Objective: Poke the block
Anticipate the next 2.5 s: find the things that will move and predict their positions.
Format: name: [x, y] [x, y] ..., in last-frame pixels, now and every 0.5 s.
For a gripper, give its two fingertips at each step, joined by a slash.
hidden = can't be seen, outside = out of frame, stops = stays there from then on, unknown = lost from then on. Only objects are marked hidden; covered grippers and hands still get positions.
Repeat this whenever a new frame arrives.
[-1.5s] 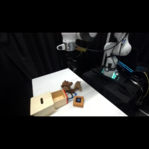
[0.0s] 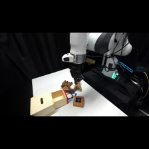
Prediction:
robot gripper: [77, 84]/[76, 83] [78, 91]/[77, 91] [79, 97]/[78, 96] [80, 100]/[79, 100] [80, 99]/[79, 98] [81, 93]/[80, 92]

